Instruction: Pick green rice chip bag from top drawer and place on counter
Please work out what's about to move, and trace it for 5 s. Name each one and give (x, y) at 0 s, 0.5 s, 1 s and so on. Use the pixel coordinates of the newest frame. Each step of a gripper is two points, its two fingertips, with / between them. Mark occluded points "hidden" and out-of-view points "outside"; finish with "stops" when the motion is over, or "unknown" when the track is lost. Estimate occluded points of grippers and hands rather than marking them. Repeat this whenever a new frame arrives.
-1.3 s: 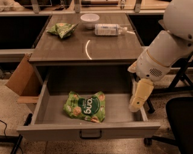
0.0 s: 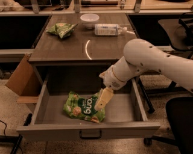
green Dang rice chip bag: (85, 107) (85, 107) (85, 107) (85, 107) (85, 107) (85, 107) (85, 107) (85, 108) (86, 108) (91, 106) (97, 102)
robot gripper with yellow fingers: (97, 109)/(100, 76) (94, 110)/(96, 77) (89, 112)/(92, 79) (84, 113)/(87, 81) (79, 115)/(82, 82) (76, 117)/(79, 86) (74, 118)/(77, 89) (72, 115)/(74, 94) (72, 111)/(74, 97) (78, 106)/(79, 93) (85, 99)/(87, 88)

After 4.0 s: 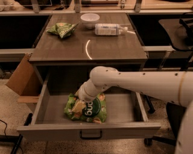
green Dang rice chip bag: (86, 108) (91, 106) (97, 102) (104, 96) (107, 91) (109, 84) (113, 74) (113, 66) (109, 53) (104, 43) (99, 41)
robot gripper with yellow fingers: (72, 111)/(74, 97) (78, 106)/(79, 93) (85, 99)/(87, 88) (92, 92)/(94, 81) (96, 88)/(98, 76) (98, 81)/(100, 68) (102, 73)/(104, 58) (103, 64)/(105, 48) (98, 48)/(102, 34) (92, 35)/(99, 23) (88, 30)/(96, 20)

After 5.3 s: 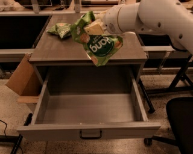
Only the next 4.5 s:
green Dang rice chip bag: (95, 39) (91, 38) (90, 40) (91, 43) (92, 43) (93, 42) (93, 42) (93, 42) (94, 44) (94, 46)
robot gripper with yellow fingers: (84, 29)/(93, 19) (80, 26)/(89, 18) (80, 28)/(89, 20) (82, 30)/(90, 23) (84, 29)/(92, 24) (85, 29)/(92, 24) (85, 28)/(93, 23) (85, 28)/(93, 23) (82, 29)/(95, 24) (81, 30)/(96, 24)

